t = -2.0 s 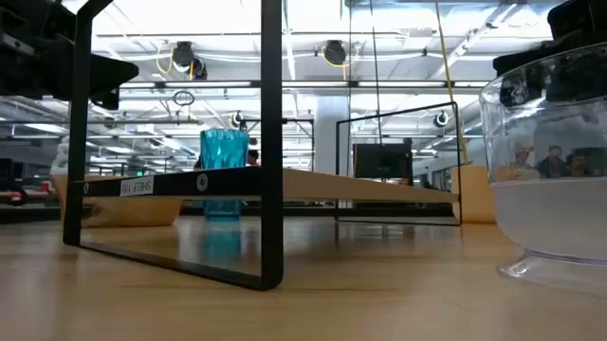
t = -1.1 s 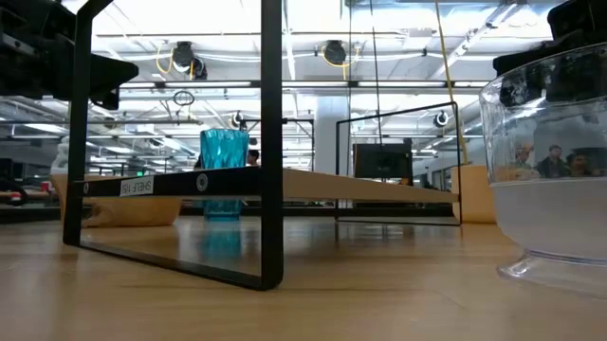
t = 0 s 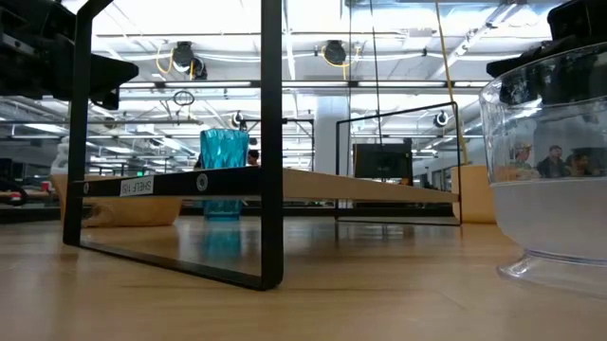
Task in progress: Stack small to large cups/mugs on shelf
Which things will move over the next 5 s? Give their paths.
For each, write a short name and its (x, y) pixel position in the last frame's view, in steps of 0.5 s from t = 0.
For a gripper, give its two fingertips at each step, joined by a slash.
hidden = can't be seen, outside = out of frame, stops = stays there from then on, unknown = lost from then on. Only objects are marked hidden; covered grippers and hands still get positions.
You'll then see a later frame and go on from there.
robot's left gripper: (137, 72)/(134, 70) (137, 72)/(134, 70) (137, 72)/(134, 70) (137, 70)/(134, 68) (135, 58)/(135, 58) outside outside outside outside outside outside
robot's right gripper: (488, 73)/(488, 73) (487, 72)/(487, 72) (487, 72)/(487, 72) (487, 72)/(487, 72) (487, 72)/(487, 72) (488, 72)/(488, 72) (487, 72)/(487, 72) (487, 72)/(487, 72) (487, 68)/(487, 68) (472, 14)/(472, 14) outside

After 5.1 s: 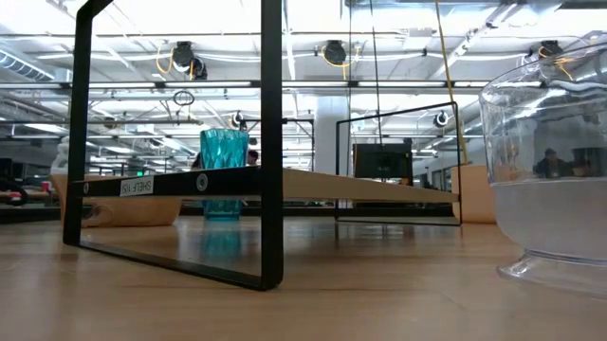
robot's left gripper: outside outside outside outside outside (215, 15)/(208, 10) (220, 55)/(217, 51) (223, 77)/(215, 74) (222, 110)/(214, 110) (219, 123)/(212, 122) (222, 129)/(215, 128)

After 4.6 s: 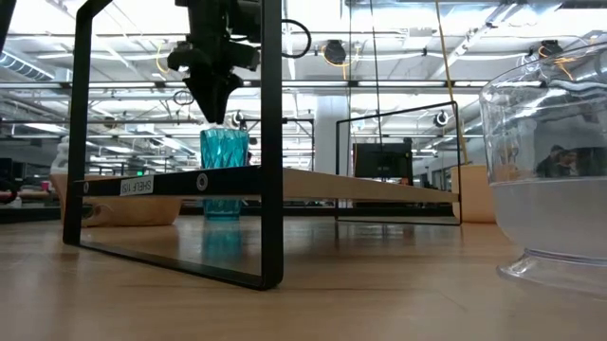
teal faceted cup: (224, 174) (224, 174) (224, 174) (224, 174) (222, 152) (228, 96) (239, 21) (245, 4) (250, 3) (255, 1) (258, 0)
robot's left gripper: (219, 124)/(211, 123) (222, 129)/(215, 128) (225, 131)/(218, 130) (219, 142)/(216, 142) (211, 131)/(210, 131) (208, 40)/(208, 40) outside outside outside outside outside

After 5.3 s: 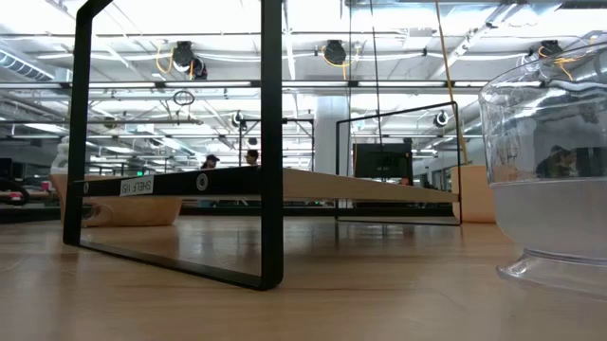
teal faceted cup: hidden (295, 1) (303, 8) (318, 59) (329, 96) (333, 119) (336, 127) (340, 131) stops
robot's left gripper: outside outside outside (287, 30)/(286, 30) (305, 66)/(303, 66) (310, 90)/(309, 90) (312, 97)/(311, 97) (318, 101)/(314, 101) (329, 98)/(321, 98) (327, 71)/(314, 71) outside
robot's right gripper: outside outside outside outside (426, 7)/(426, 7) stops

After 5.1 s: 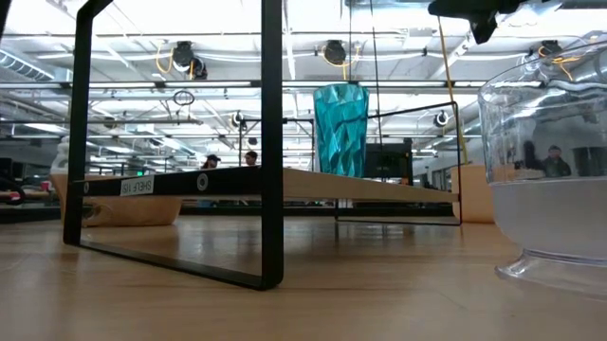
robot's left gripper: outside outside outside outside outside outside outside outside (158, 0)/outside (165, 27)/(154, 28) (168, 25)/(155, 28)
robot's right gripper: (425, 9)/(425, 9) (417, 1)/(417, 1) (406, 9)/(406, 9) outside outside outside outside outside outside outside outside

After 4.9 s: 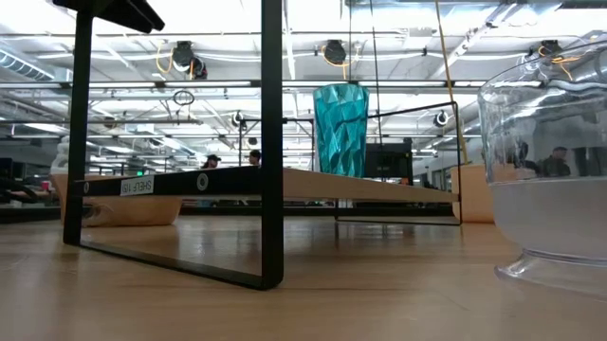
salmon orange cup: hidden hidden hidden hidden hidden hidden hidden hidden (383, 15) hidden (343, 2)
robot's left gripper: (166, 28)/(154, 31) (167, 25)/(154, 25) (167, 25)/(154, 25) (167, 25)/(154, 25) (167, 25)/(154, 25) (167, 25)/(154, 25) (168, 25)/(154, 25) (167, 25)/(154, 25) (170, 20)/(157, 19) stops
robot's right gripper: outside outside outside outside outside outside outside (519, 2)/(519, 2) outside outside outside

